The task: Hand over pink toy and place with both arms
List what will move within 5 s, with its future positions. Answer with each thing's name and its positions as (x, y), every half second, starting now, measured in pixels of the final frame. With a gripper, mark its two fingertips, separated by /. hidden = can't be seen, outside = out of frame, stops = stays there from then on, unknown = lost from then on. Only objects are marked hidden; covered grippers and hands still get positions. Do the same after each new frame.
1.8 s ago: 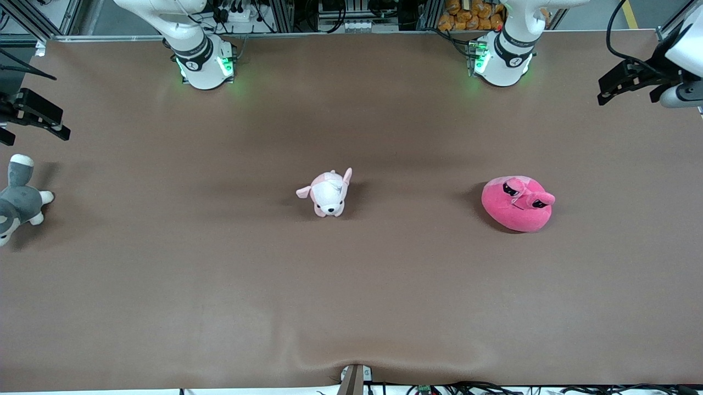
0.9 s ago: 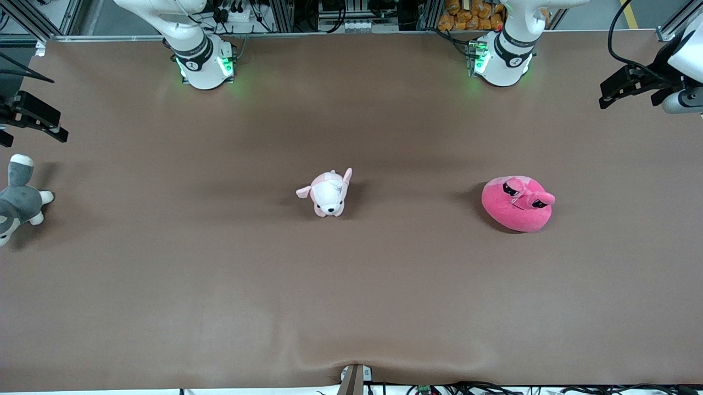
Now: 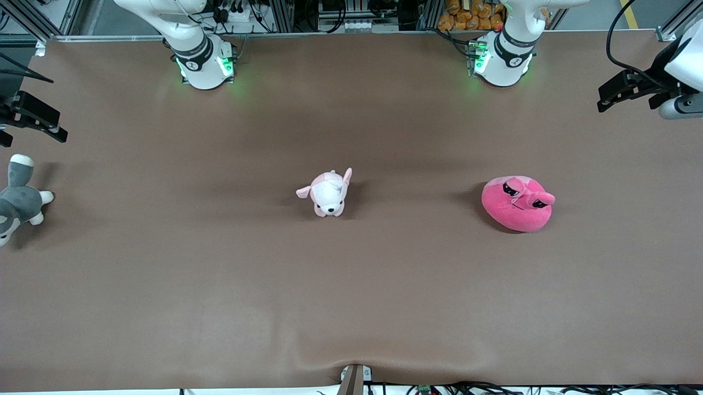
robot's left gripper: (603, 110)/(651, 106) (606, 112)/(654, 106) (607, 116)/(654, 109) (599, 129)/(640, 116) (597, 140)/(629, 117) (570, 165)/(585, 134) (554, 185)/(557, 152) (541, 207)/(540, 175) (537, 210)/(536, 180) (543, 210)/(541, 185) (544, 203)/(544, 198)
robot's right gripper: (12, 142)/(64, 138) (11, 137)/(62, 134) (13, 132)/(63, 129) (14, 131)/(64, 128) (14, 132)/(65, 128) (13, 132)/(63, 128) (12, 140)/(60, 139) (25, 156)/(66, 158) (62, 141)/(92, 153) (121, 127)/(146, 151) (177, 127)/(195, 160)

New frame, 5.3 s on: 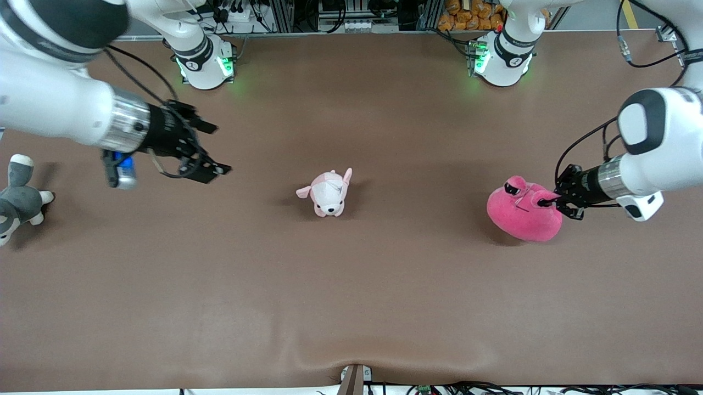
bright pink plush toy: (525, 211) (487, 195) (450, 179) (415, 174) (393, 193) (384, 197) (387, 201) (348, 207) (244, 213) (167, 214) (148, 224)
robot's left gripper: (549, 200)/(549, 195) (534, 183)/(534, 179) (478, 168)/(478, 163) (430, 162)/(429, 157) (412, 188)/(411, 184) (402, 189)/(401, 185) (403, 190)/(402, 186) (432, 198)/(427, 173) (480, 179)/(492, 141) (521, 154)/(550, 125) (568, 133)/(611, 116)
robot's right gripper: (215, 131)/(228, 168) (297, 152)/(296, 193) (342, 160)/(337, 199) (353, 158)/(345, 197) (371, 148)/(361, 185) (377, 167)/(366, 198) (373, 183)/(370, 190) (340, 190)/(338, 196) (218, 196)/(215, 203) (130, 208)/(129, 214) (121, 210)/(121, 216)

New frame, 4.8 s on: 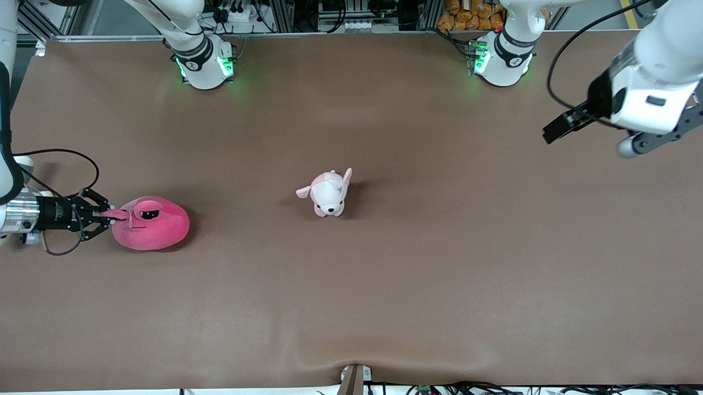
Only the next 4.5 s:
robot's left gripper: (551, 140)/(590, 119) (589, 131)/(634, 117) (587, 137)/(633, 126) (579, 118)/(626, 111) (580, 112)/(627, 104) (600, 108)/(647, 100) (604, 106)/(652, 100) (609, 108)/(658, 102) (606, 106)/(655, 100) (605, 104)/(654, 98)
robot's right gripper: (123, 212)/(123, 218) (109, 205)/(111, 221) (75, 181)/(88, 213) (75, 125)/(107, 141) (61, 114)/(111, 115) (37, 112)/(87, 112) (30, 110)/(82, 110) stops

